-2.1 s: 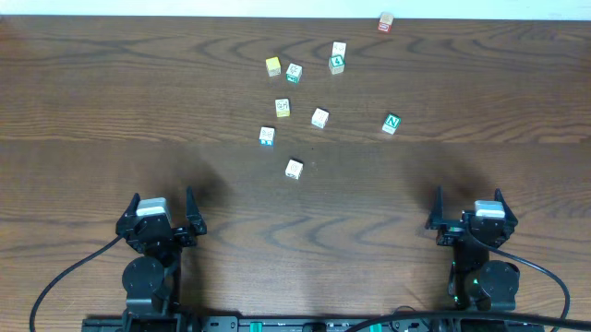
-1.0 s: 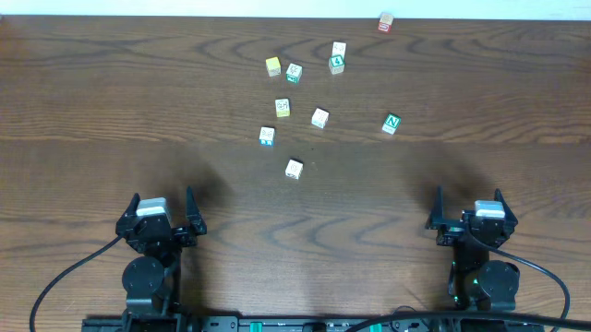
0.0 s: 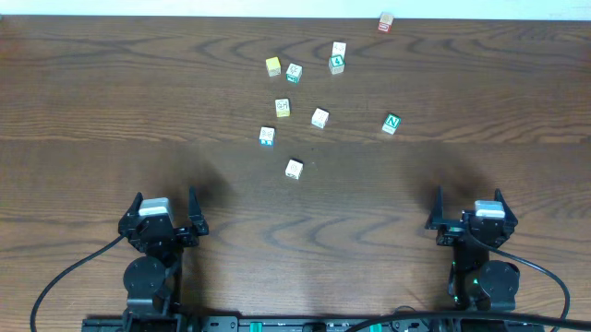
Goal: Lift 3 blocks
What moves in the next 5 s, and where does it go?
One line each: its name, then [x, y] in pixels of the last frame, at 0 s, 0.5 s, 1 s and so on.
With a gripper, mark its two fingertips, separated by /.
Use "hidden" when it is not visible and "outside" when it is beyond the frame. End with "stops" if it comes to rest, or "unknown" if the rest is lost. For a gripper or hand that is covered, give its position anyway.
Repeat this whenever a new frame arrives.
robot's left gripper: [141, 194]/[190, 188] [141, 194]/[190, 188] [134, 195]/[183, 188] [138, 192]/[188, 187] [156, 189]/[203, 188] [149, 163]/[197, 157] [195, 136]/[235, 133] [207, 147]/[244, 143] [209, 146]/[245, 142] [200, 147]/[238, 141] [202, 148]/[239, 143]
robot's right gripper: [441, 188]/[494, 191] [446, 188]/[501, 191] [443, 189]/[498, 190] [429, 188]/[482, 185] [425, 186]/[477, 180] [423, 152]/[478, 140] [401, 124]/[444, 117] [397, 118]/[439, 119] [399, 119]/[440, 125] [378, 117]/[410, 130] [385, 117]/[406, 129]

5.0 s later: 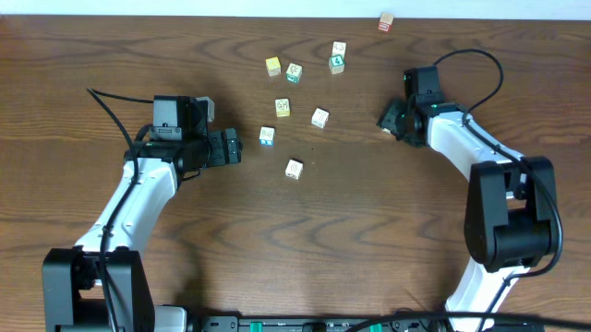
green N block: [391, 124] hidden [369, 146] [362, 167] hidden hidden hidden hidden hidden [338, 173] [338, 173]
robot's left gripper: [202, 148]/[239, 143] [214, 141]/[253, 143] [224, 138]/[261, 142] [247, 131]/[282, 138] [254, 127]/[275, 131] [254, 133]/[271, 136] [256, 139]/[267, 141] [254, 150]/[265, 151] [273, 164]/[284, 166] stops
robot's right gripper: [385, 117]/[406, 129] [388, 122]/[395, 126] [364, 153]/[373, 155] [360, 164]/[369, 166] [348, 178]/[357, 178] [340, 174]/[348, 175] [334, 170]/[343, 170] [327, 164]/[336, 164] [316, 174]/[337, 173] [332, 172]/[359, 171] [331, 147]/[349, 146]

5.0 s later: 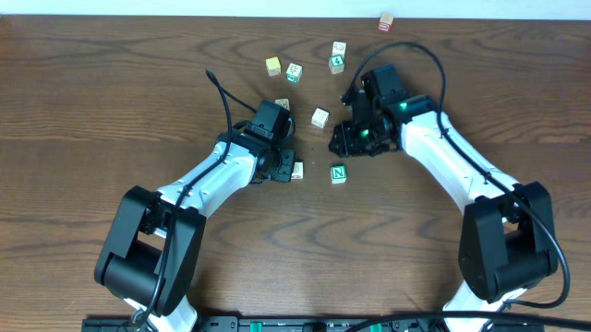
white block with blue side: hidden hidden hidden hidden hidden hidden hidden [289, 165] [289, 165] [290, 166] [303, 168]
white block with round drawing: [296, 171] [300, 170] [313, 170] stops
robot's left gripper: [274, 166]/[285, 168] [276, 173]/[287, 175] [297, 180]/[308, 182] [283, 168]/[295, 169] [285, 161]/[298, 162] [276, 169]/[301, 170] [267, 152]/[301, 153] [243, 154]/[251, 153] [256, 161]/[263, 161] [269, 165]/[276, 165] [285, 169]/[293, 170]
robot's right gripper: [331, 147]/[349, 146] [373, 141]/[382, 141] [375, 161]/[382, 161] [375, 171]/[382, 171] [368, 172]/[375, 172] [367, 171]/[376, 170] [367, 170]/[376, 170] [369, 175]/[372, 175] [352, 179]/[354, 179] [344, 181]/[347, 181] [343, 182]/[346, 181]

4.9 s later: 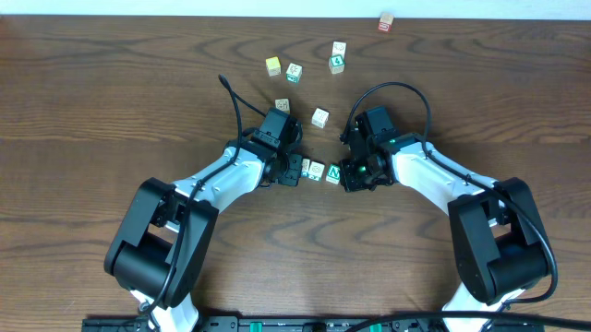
robot's left gripper: [285, 168]/[292, 170] [285, 169]/[292, 170] [288, 172]/[295, 174] [288, 173]/[296, 175] [286, 178]/[290, 179] [248, 164]/[251, 164] [242, 163]/[246, 163] stops
robot's right gripper: [343, 182]/[346, 181] [342, 181]/[345, 180] [341, 179]/[344, 178] [341, 179]/[344, 178] [350, 186]/[350, 186] [340, 201]/[340, 201] [325, 198]/[325, 198] [323, 190]/[324, 190] stops

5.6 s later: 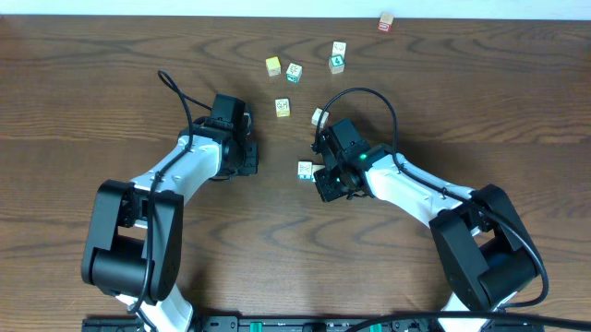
robot's right gripper: [324, 186]/[324, 186] [323, 185]/[323, 184] [322, 188]/[322, 188] [320, 186]/[320, 186] [319, 185]/[320, 185] [319, 184]/[319, 184] [319, 185]/[320, 185] [320, 183]/[322, 182] [320, 180]/[321, 180] [340, 192]/[340, 192] [344, 174]/[346, 174]

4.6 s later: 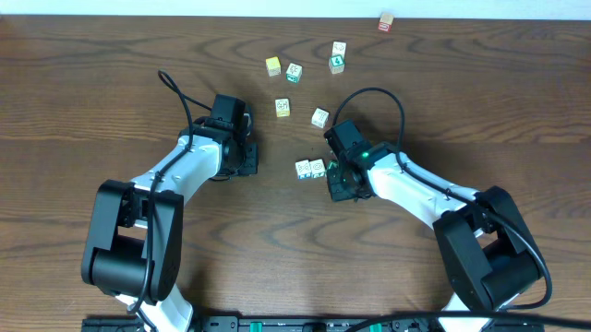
robot's left gripper: [242, 164]/[245, 164] [248, 166]/[251, 166] [269, 173]/[272, 173] [270, 166]/[275, 166] [274, 140]/[280, 140] [286, 141]/[288, 141] [304, 153]/[305, 153] [300, 154]/[302, 155] [299, 157]/[301, 157] [256, 166]/[257, 166] [285, 195]/[286, 195]
robot's right gripper: [344, 189]/[344, 189] [341, 171]/[343, 171] stops

